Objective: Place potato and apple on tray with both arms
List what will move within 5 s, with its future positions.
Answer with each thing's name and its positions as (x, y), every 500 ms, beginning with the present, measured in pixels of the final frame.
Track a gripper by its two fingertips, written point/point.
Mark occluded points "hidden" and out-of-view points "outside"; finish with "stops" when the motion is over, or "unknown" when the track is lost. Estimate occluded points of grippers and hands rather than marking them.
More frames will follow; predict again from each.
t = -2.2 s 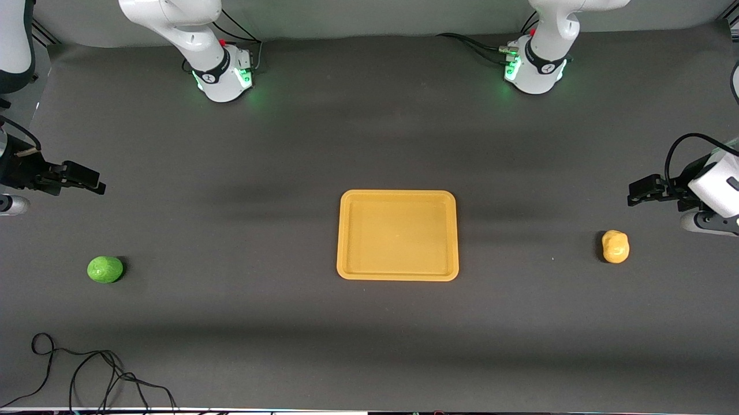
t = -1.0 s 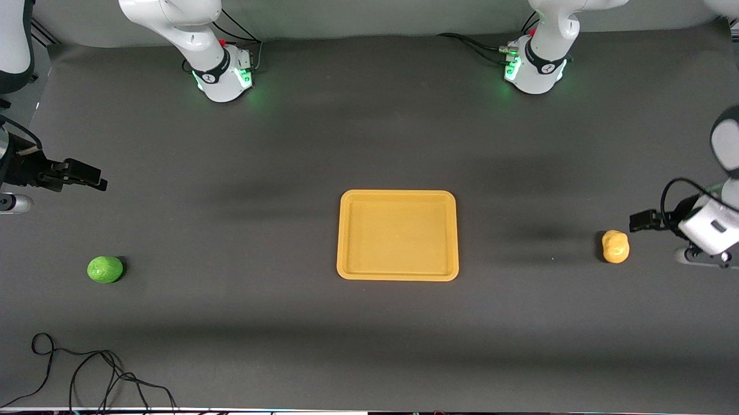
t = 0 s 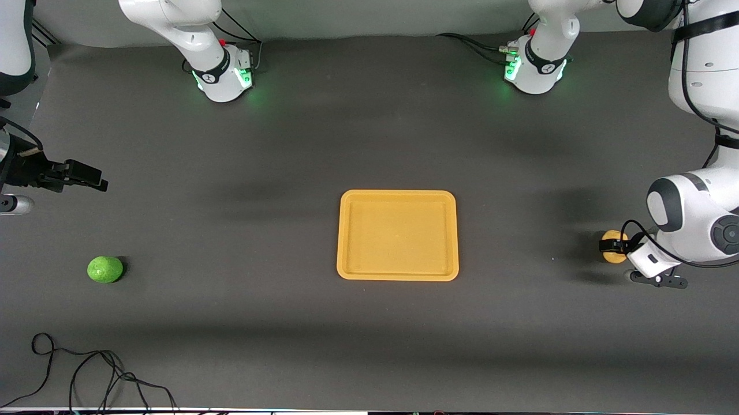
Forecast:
yellow potato: (614, 247) (589, 249) (563, 251) (522, 247) (475, 238) (458, 236) hidden (439, 234) stops
green apple: (105, 270) (105, 270) (105, 270) (105, 270) (105, 270) (105, 270) (105, 270) (105, 270) (105, 270) (101, 271) (62, 261)
robot's left gripper: (603, 248)/(635, 252) (608, 250)/(629, 253) (578, 258)/(600, 257) (514, 254)/(536, 251) (463, 245)/(484, 241) (431, 239)/(451, 235) (430, 238)/(452, 234) (429, 243)/(459, 238) (530, 240)/(569, 234) (599, 226)/(642, 222) (606, 216)/(651, 214)
robot's right gripper: (64, 188)/(105, 187) (62, 188)/(103, 187) (60, 188)/(101, 187) (28, 197)/(70, 195) outside/(31, 205) (15, 241)/(54, 235) (62, 266)/(94, 260) (83, 268)/(112, 263) (90, 270)/(119, 266) (94, 272)/(116, 268) (40, 268)/(67, 260)

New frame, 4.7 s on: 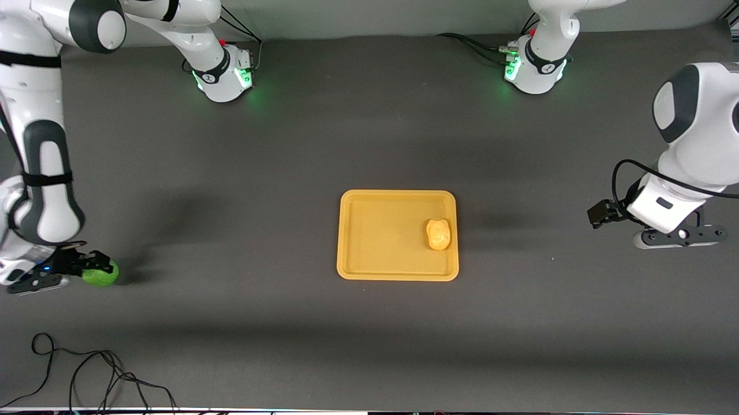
green apple: (99, 272) (47, 256) (172, 244) (315, 217) (384, 215) (393, 230) stops
robot's left gripper: (596, 224)/(639, 221) (615, 215)/(661, 213) (614, 215)/(660, 213) (615, 215)/(662, 213) (614, 216)/(659, 214) (613, 217)/(659, 215) (618, 216)/(664, 214) (630, 207)/(679, 206) (628, 205)/(677, 205) (626, 195)/(675, 197) (625, 195)/(673, 197)
robot's right gripper: (86, 274)/(109, 270) (32, 259)/(60, 251) (133, 250)/(163, 247) (310, 218)/(339, 222) (376, 208)/(401, 211) (380, 229)/(403, 232) (379, 234)/(401, 237) (374, 226)/(407, 231) (297, 197)/(339, 203) (157, 193)/(199, 196) (76, 188)/(117, 188)

